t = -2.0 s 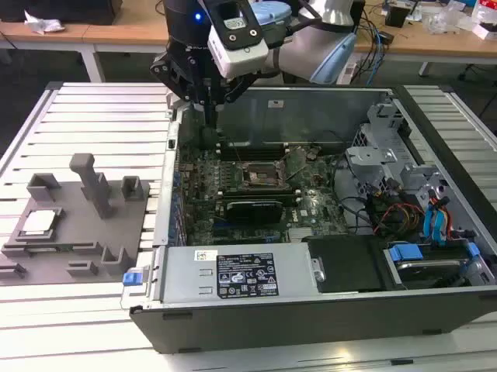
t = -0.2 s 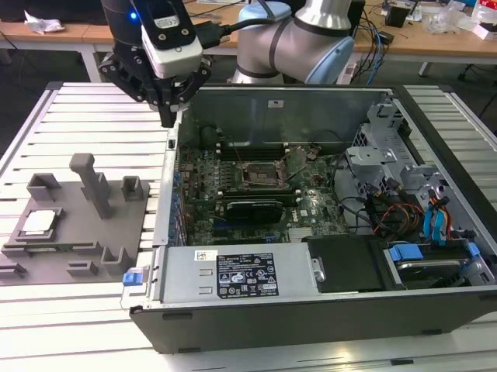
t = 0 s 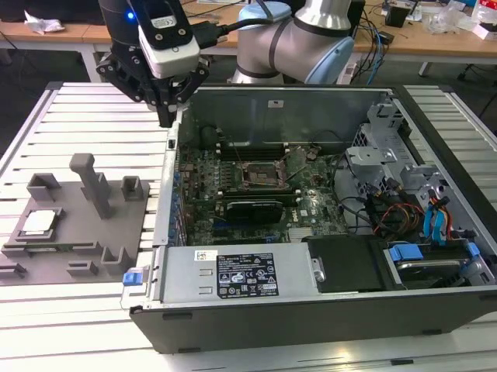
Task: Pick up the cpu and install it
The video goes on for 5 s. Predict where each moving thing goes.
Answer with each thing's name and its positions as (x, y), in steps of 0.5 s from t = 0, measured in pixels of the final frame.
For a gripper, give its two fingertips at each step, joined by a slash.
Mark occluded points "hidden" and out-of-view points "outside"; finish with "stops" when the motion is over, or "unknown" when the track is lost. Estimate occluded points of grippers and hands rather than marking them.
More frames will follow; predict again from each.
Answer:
gripper: (166, 130)/(166, 130) (160, 130)/(159, 130) (156, 130)/(155, 130) (151, 130)/(151, 130) (141, 130)/(141, 130) (134, 130)/(134, 130) (129, 130)/(128, 130) (125, 130)/(125, 130) (120, 130)/(120, 130) (114, 130)/(113, 130) (108, 130)/(108, 130)

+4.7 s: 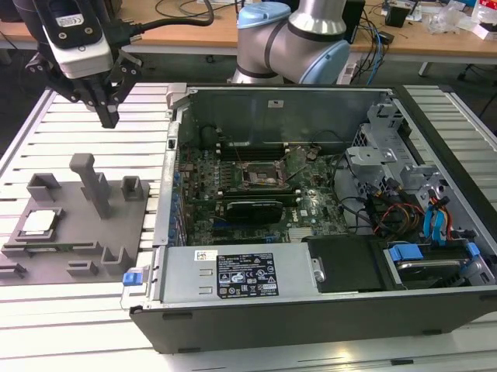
gripper: (111, 130)/(110, 130) (105, 130)/(104, 130) (97, 130)/(97, 130) (89, 130)/(89, 130) (76, 130)/(76, 130) (61, 130)/(60, 130) (51, 130)/(50, 130) (39, 131)/(38, 131) (26, 131)/(25, 131) (12, 131)/(12, 131) (6, 131)/(6, 131)

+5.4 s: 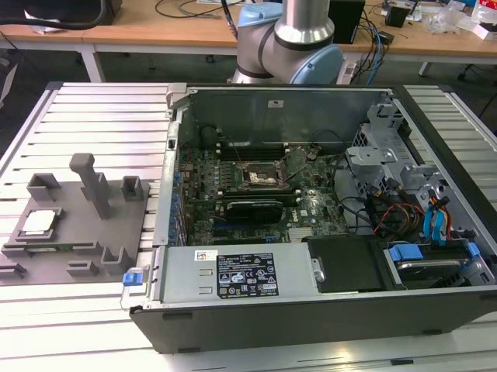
gripper: (0, 131)/outside outside outside outside outside (0, 132)/outside (4, 132)/outside (11, 142)/outside (17, 150)/outside (20, 154)/outside (22, 157)/outside

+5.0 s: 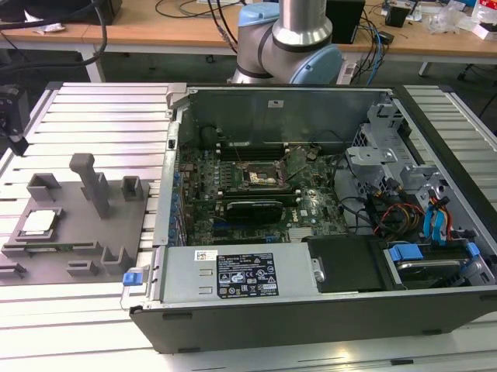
gripper: (22, 157)/outside (24, 159)/outside (26, 162)/outside (27, 165)/outside (29, 167)/(2, 167) (31, 170)/(4, 171) (33, 173)/(6, 173) (35, 175)/(8, 176) (36, 178)/(10, 178) (38, 180)/(12, 180) (39, 182)/(13, 182)

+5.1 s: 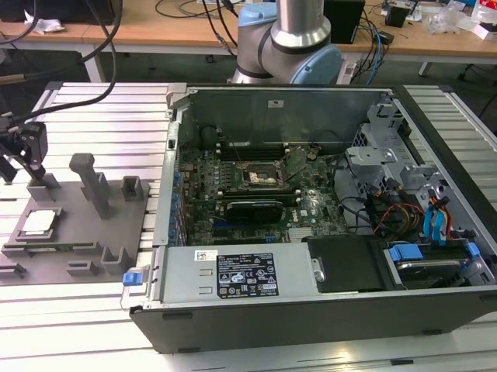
gripper: (40, 182)/(14, 183) (41, 184)/(16, 185) (42, 187)/(17, 187) (41, 190)/(15, 191) (37, 194)/(12, 194) (38, 194)/(12, 195) (44, 192)/(2, 193) (46, 195)/(4, 196) (48, 198)/(7, 199) (50, 200)/(9, 201) (52, 203)/(11, 204)

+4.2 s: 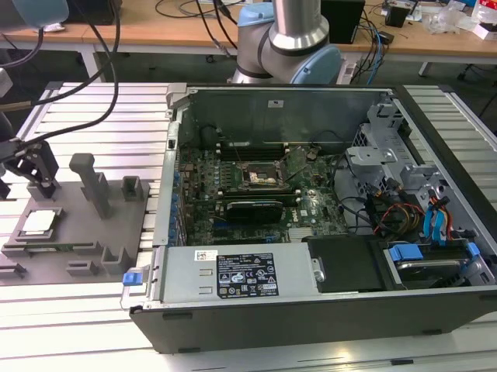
gripper: (49, 199)/(8, 200) (51, 201)/(10, 202) (52, 204)/(12, 205) (53, 205)/(14, 206) (54, 207)/(15, 208) (56, 210)/(17, 211) (58, 212)/(19, 213) (59, 215)/(20, 216) (59, 219)/(21, 220) (59, 222)/(20, 224) (60, 224)/(22, 227)

